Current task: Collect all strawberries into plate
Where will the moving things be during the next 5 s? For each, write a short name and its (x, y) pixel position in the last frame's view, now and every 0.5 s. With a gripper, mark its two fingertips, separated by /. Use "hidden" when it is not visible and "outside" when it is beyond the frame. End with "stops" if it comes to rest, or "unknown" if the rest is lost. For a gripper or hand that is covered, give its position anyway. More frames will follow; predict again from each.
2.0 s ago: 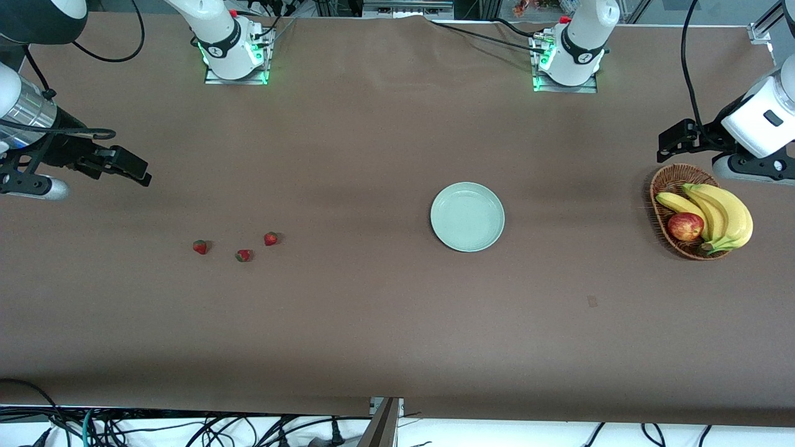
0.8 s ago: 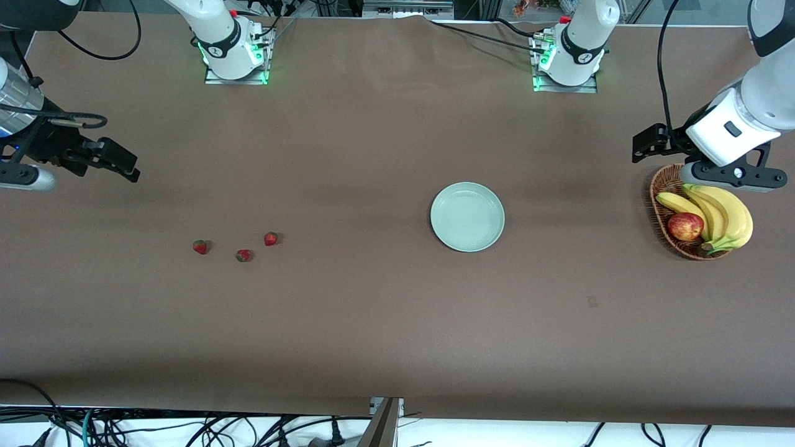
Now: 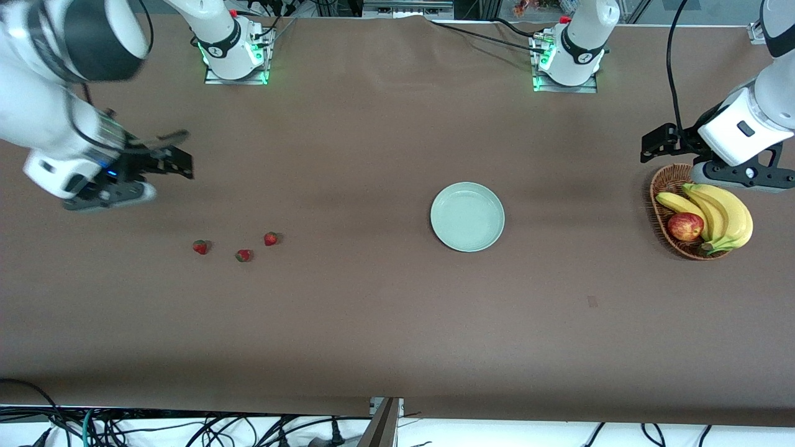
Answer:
red strawberry: (271, 238) (271, 238) hidden hidden hidden hidden hidden hidden (394, 206) (394, 206) hidden
robot's left gripper: (643, 158)/(692, 164) (604, 173)/(650, 178) (552, 187)/(592, 191) (518, 197)/(554, 199) (521, 200)/(558, 202) (537, 206)/(574, 209) (545, 206)/(582, 210) (546, 206)/(583, 210) (526, 203)/(562, 207) (430, 196)/(465, 193) (380, 204)/(412, 200)
robot's right gripper: (146, 184)/(189, 176) (223, 221)/(258, 219) (246, 238)/(275, 238) (258, 241)/(275, 242) (263, 241)/(273, 242) (300, 238)/(310, 240) (378, 213)/(388, 216) (384, 209)/(401, 215) (297, 225)/(332, 234) (209, 245)/(246, 245) (215, 254)/(248, 255)

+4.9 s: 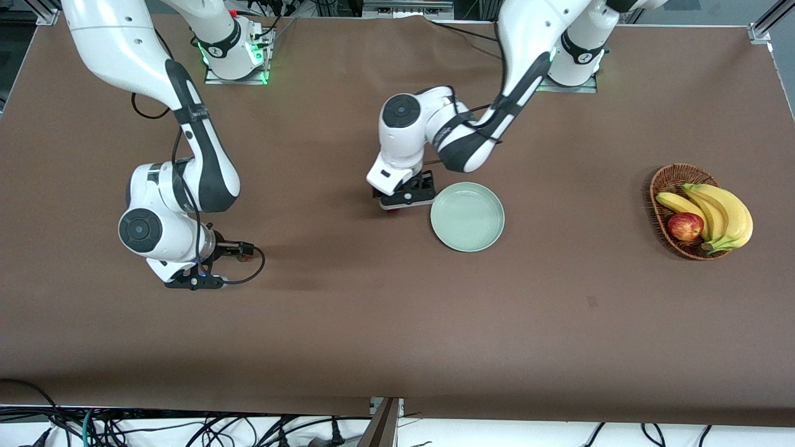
red strawberry with green top: (244, 256) hidden hidden hidden hidden hidden hidden hidden hidden (396, 217) hidden
robot's left gripper: (387, 200)/(420, 196) (382, 217)/(413, 212) (377, 208)/(407, 203) (390, 212)/(408, 209) (392, 208)/(402, 206) (408, 204)/(419, 202) (470, 206)/(481, 204) (485, 207)/(512, 207) (495, 208)/(531, 208) (455, 208)/(491, 204) (385, 205)/(418, 201)
robot's right gripper: (211, 251)/(245, 252) (222, 258)/(250, 260) (231, 256)/(248, 257) (234, 257)/(245, 258) (233, 258)/(245, 259) (239, 257)/(251, 258) (302, 243)/(313, 247) (380, 217)/(390, 222) (373, 220)/(395, 232) (256, 237)/(290, 245) (176, 247)/(210, 244)

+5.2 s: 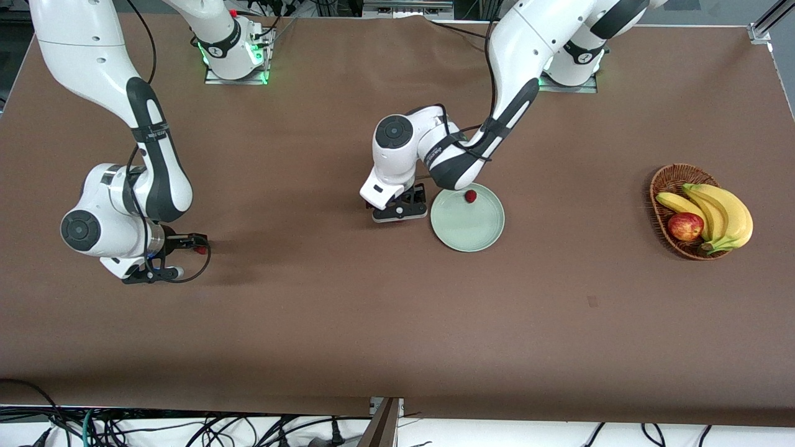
robot's left gripper: (379, 210)/(411, 206) (380, 216)/(410, 213) (387, 218)/(403, 215) (390, 218)/(402, 216) (408, 216)/(421, 214) (459, 208)/(474, 206) (455, 209)/(487, 206) (507, 219)/(544, 218) (528, 221)/(564, 221) stops
robot's right gripper: (172, 247)/(202, 244) (183, 246)/(207, 243) (191, 246)/(203, 245) (192, 246)/(202, 245) (189, 250)/(203, 248) (190, 250)/(203, 249) (191, 252)/(203, 251) (190, 257)/(207, 256) (193, 259)/(209, 257) (196, 256)/(209, 255) (202, 253)/(209, 252)

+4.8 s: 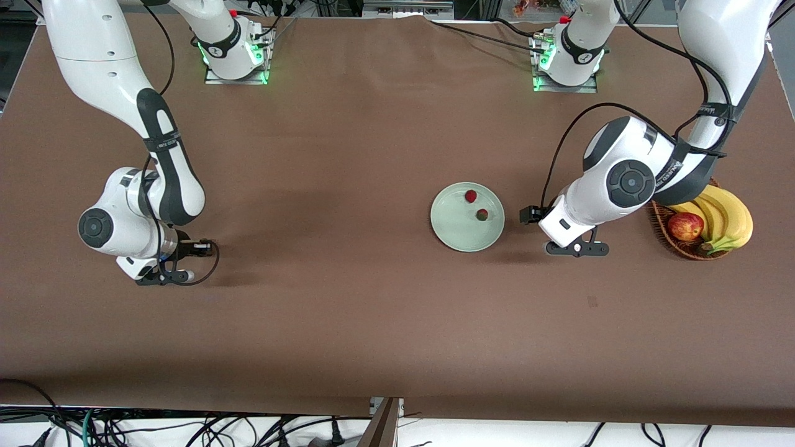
robot's left gripper: (527, 220)/(563, 221) (528, 222)/(565, 223) (531, 224)/(567, 224) (531, 224)/(567, 224) (531, 224)/(567, 224) (518, 225)/(554, 225) (419, 214)/(454, 211) (387, 233)/(419, 228) (377, 238)/(409, 234) (383, 238)/(403, 235) (386, 237)/(397, 235)
robot's right gripper: (200, 254)/(208, 253) (210, 257)/(218, 256) (283, 254)/(290, 255) (365, 237)/(371, 240) (383, 236)/(396, 243) (315, 236)/(346, 250) (227, 212)/(263, 226) (149, 166)/(189, 174) (92, 127)/(140, 130) (82, 131)/(131, 135) (79, 136)/(129, 140)

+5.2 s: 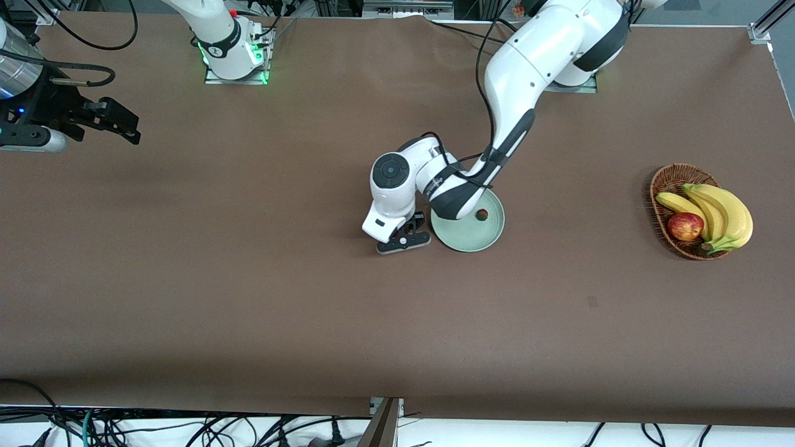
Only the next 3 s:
robot's left gripper: (392, 235)/(403, 233) (442, 220)/(454, 218) (449, 206)/(468, 204) (477, 216)/(513, 212) (551, 216)/(592, 212) (609, 196)/(653, 197) (656, 163)/(705, 166)

